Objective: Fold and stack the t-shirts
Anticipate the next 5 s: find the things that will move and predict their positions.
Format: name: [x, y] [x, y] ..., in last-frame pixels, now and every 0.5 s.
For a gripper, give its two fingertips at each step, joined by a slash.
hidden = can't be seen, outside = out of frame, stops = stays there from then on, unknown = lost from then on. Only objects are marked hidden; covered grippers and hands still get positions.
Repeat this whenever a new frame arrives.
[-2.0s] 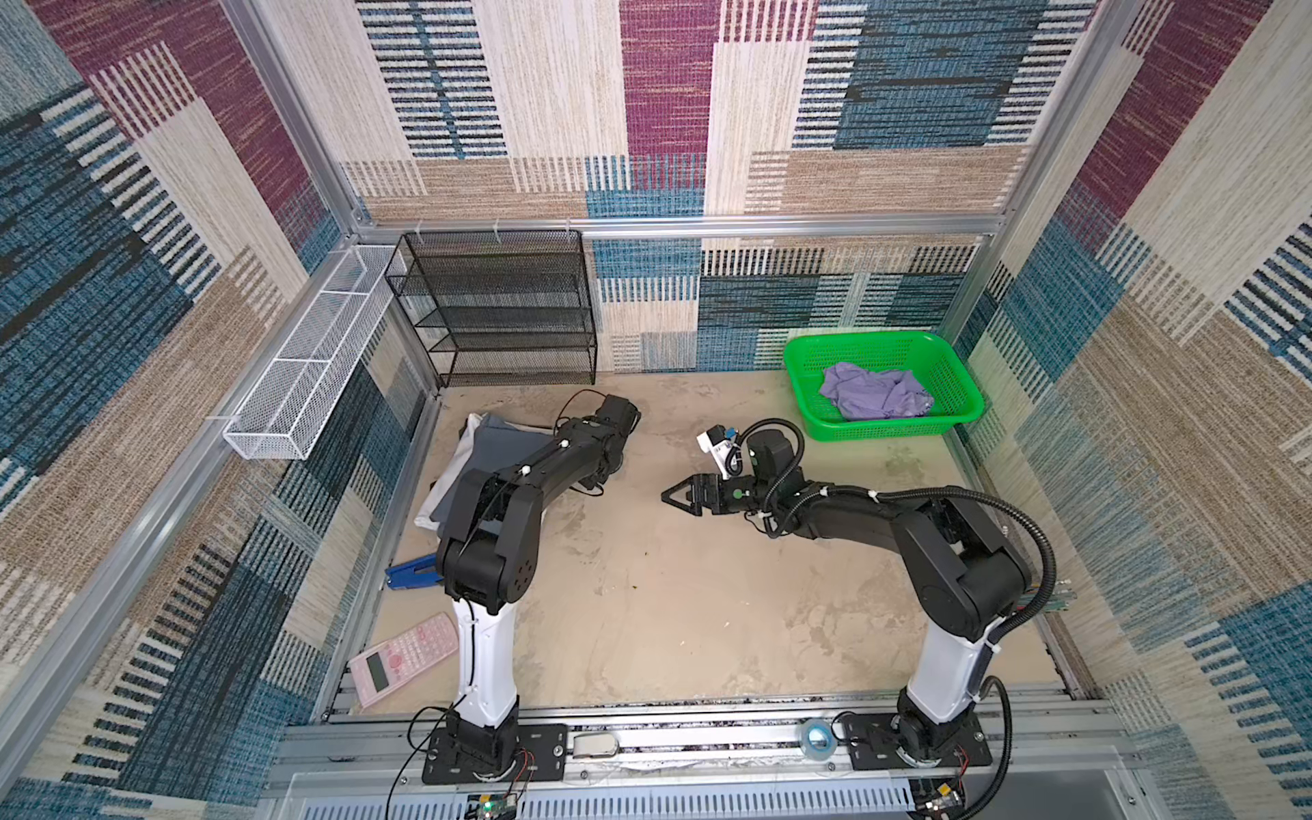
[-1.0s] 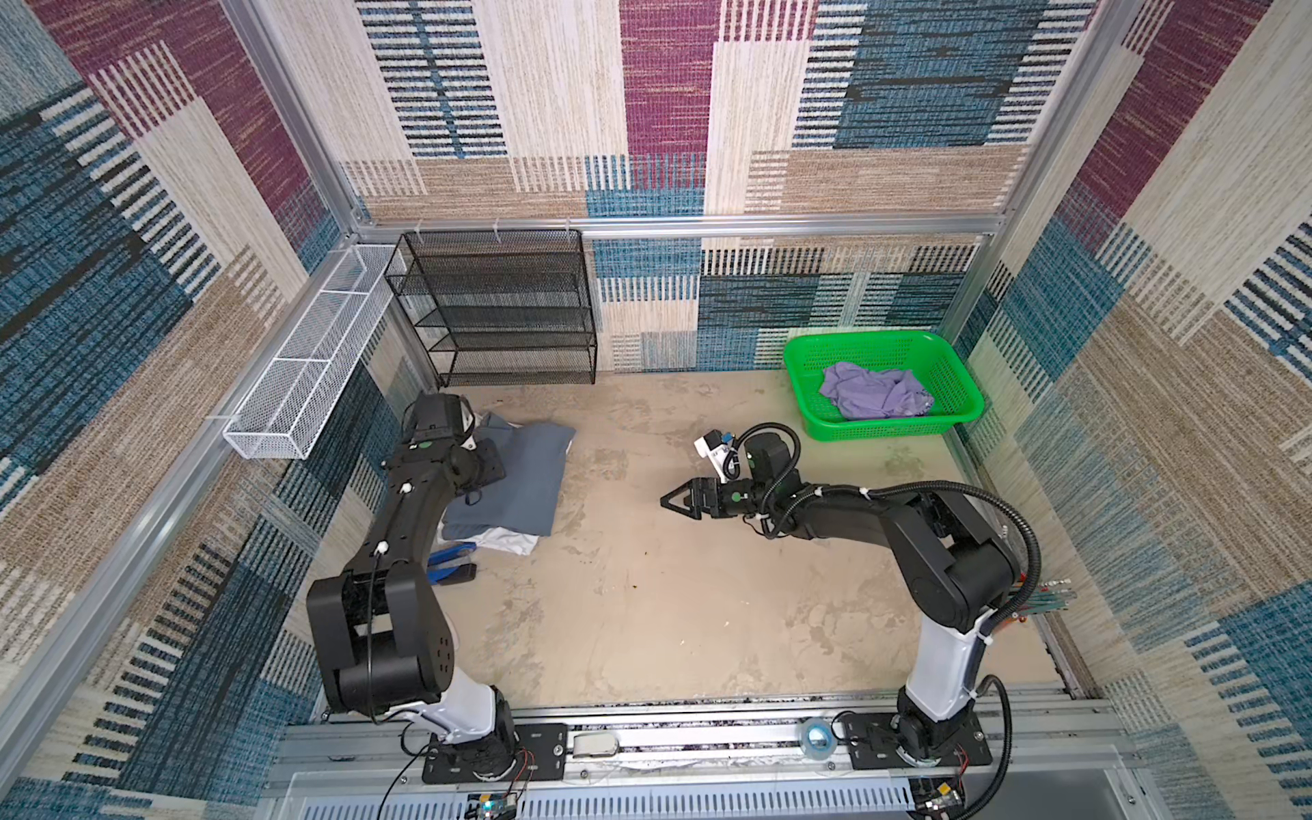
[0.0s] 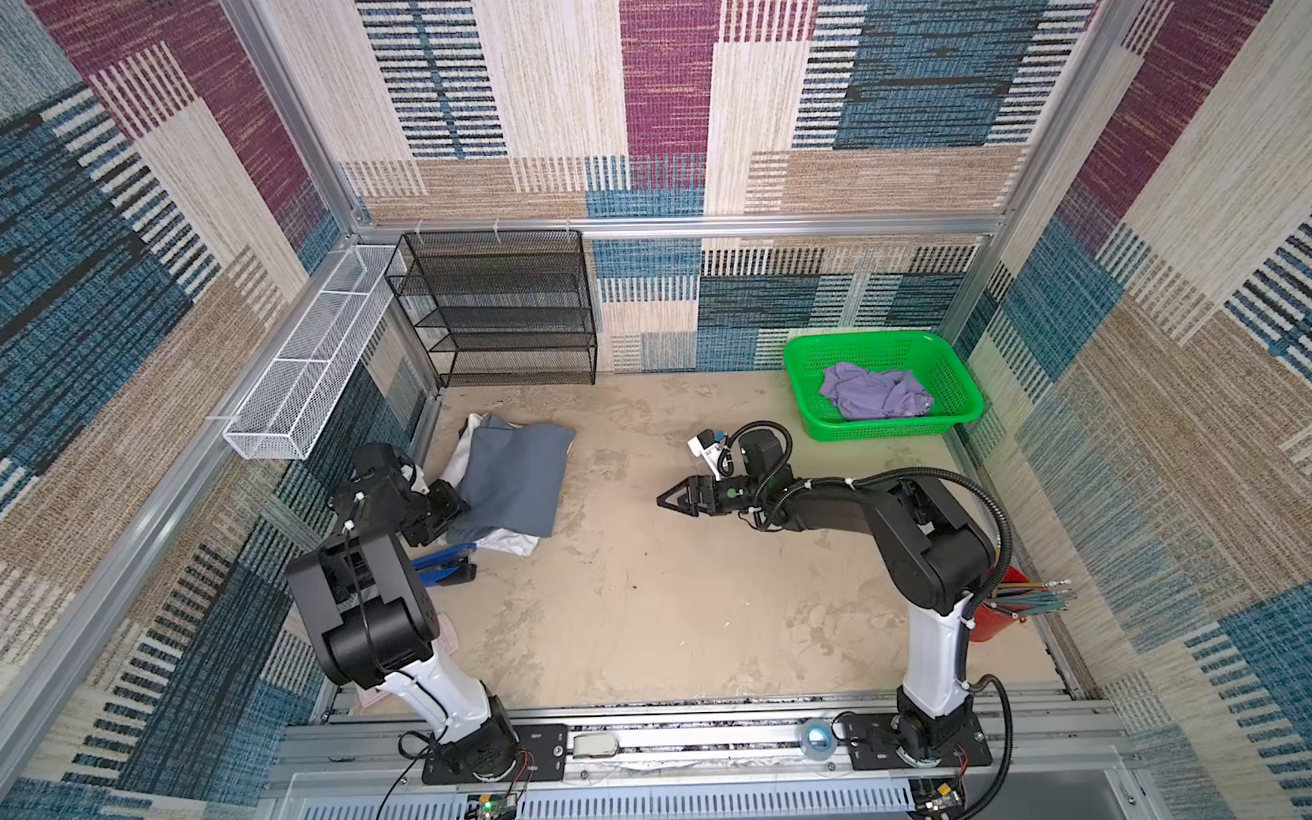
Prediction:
left gripper: [459, 496]/[465, 508] [455, 494]/[461, 506] [438, 474]/[446, 488] [428, 474]/[435, 489] [497, 443]/[503, 460] [538, 433]/[545, 450] [545, 449]/[551, 469] [537, 458]/[543, 481] [518, 485]/[525, 510] [475, 484]/[485, 507] [449, 477]/[458, 494]

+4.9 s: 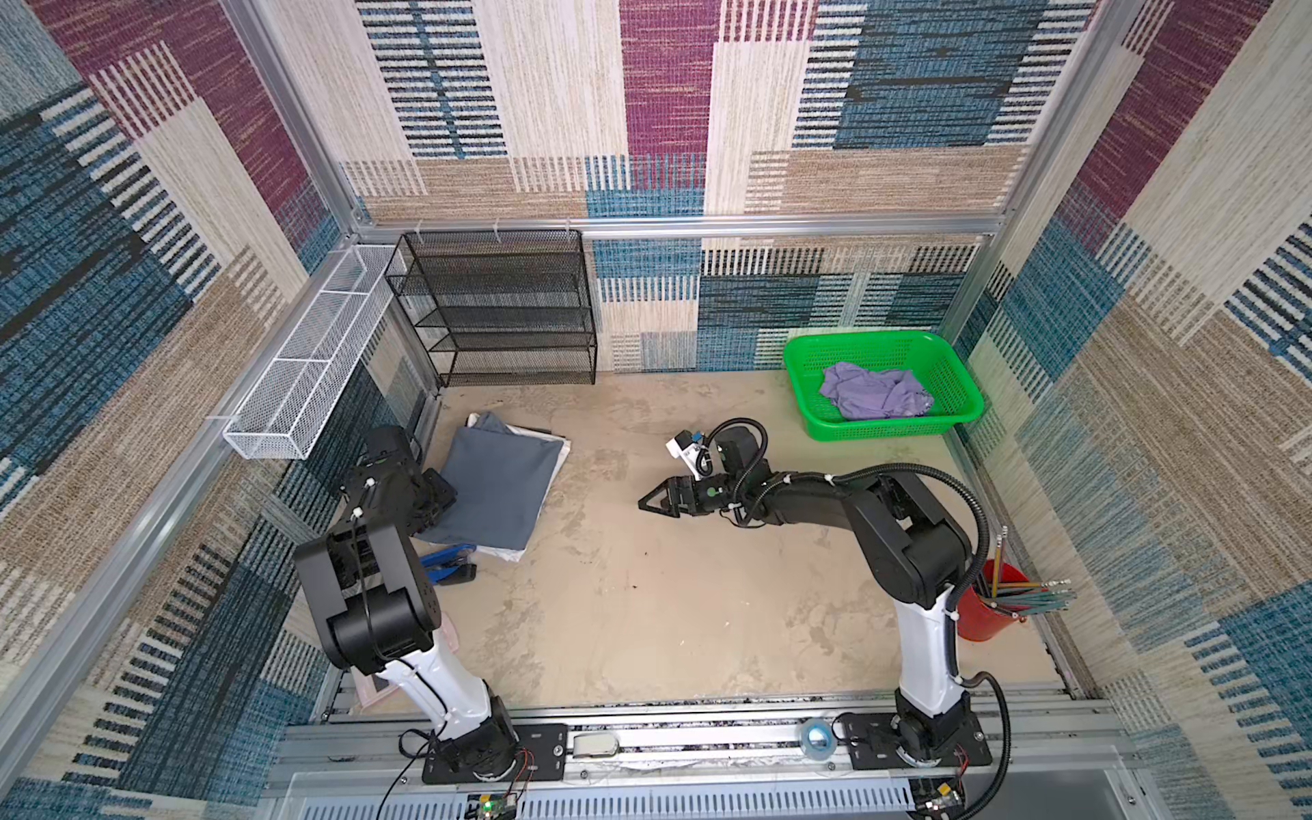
left gripper: [447, 484]/[455, 500] [458, 452]/[468, 469] [469, 421]/[481, 439] [488, 435]/[498, 453] [509, 454]/[516, 472] [525, 434]/[531, 454] [516, 452]/[529, 470] [492, 495]/[516, 508] [491, 514]/[525, 522] [485, 484]/[531, 487] [448, 472]/[517, 471]
right gripper: [636, 504]/[638, 500] [634, 503]/[636, 498] [632, 501]/[634, 497] [637, 502]/[639, 498] [641, 503]/[643, 499] [638, 501]/[641, 497] [683, 507]/[684, 491] [759, 518]/[758, 483] [817, 533]/[823, 490] [831, 527]/[837, 480] [833, 528]/[839, 479]

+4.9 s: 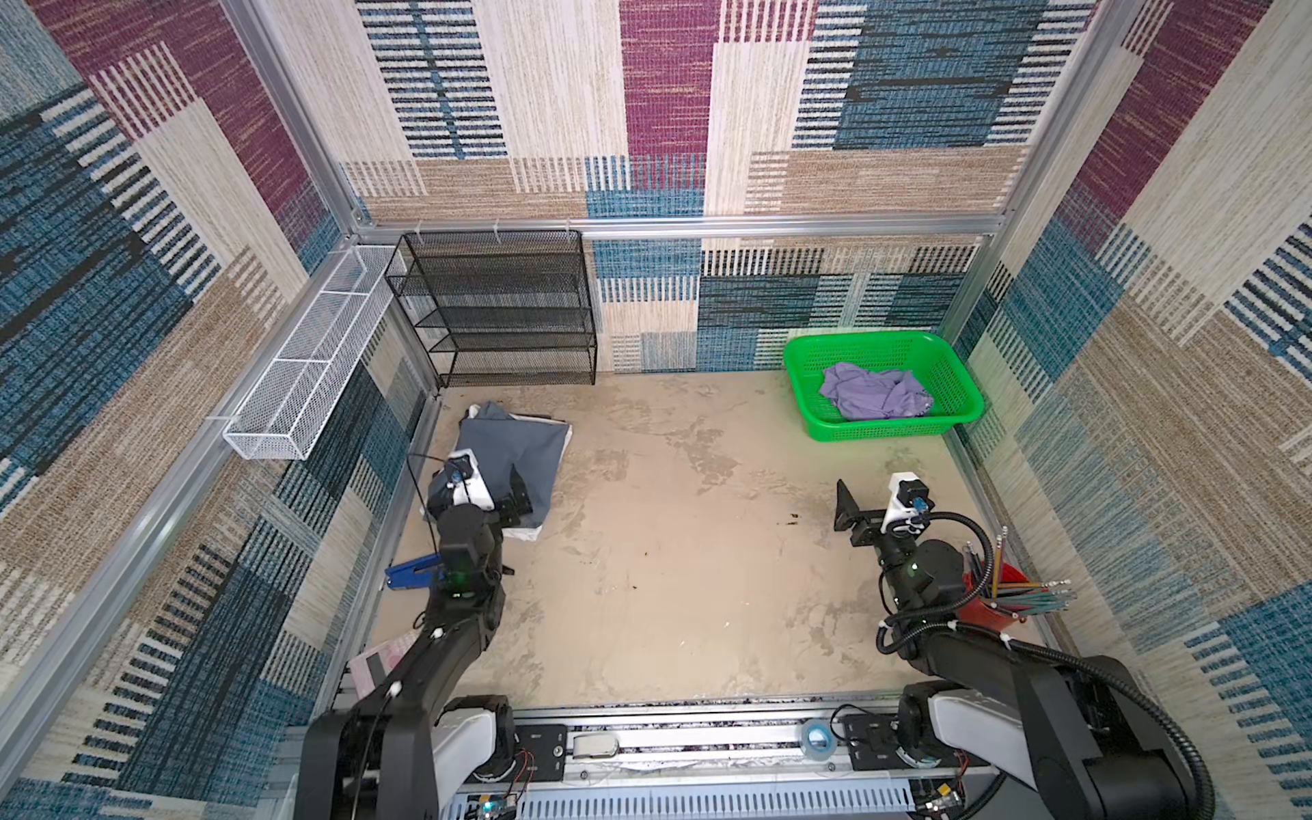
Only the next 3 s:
left gripper: [439, 469]/[515, 465] [485, 484]/[525, 496] [520, 495]/[532, 519] [510, 491]/[530, 509] [506, 488]/[533, 500] [502, 484]/[537, 491] [500, 482]/[539, 486]

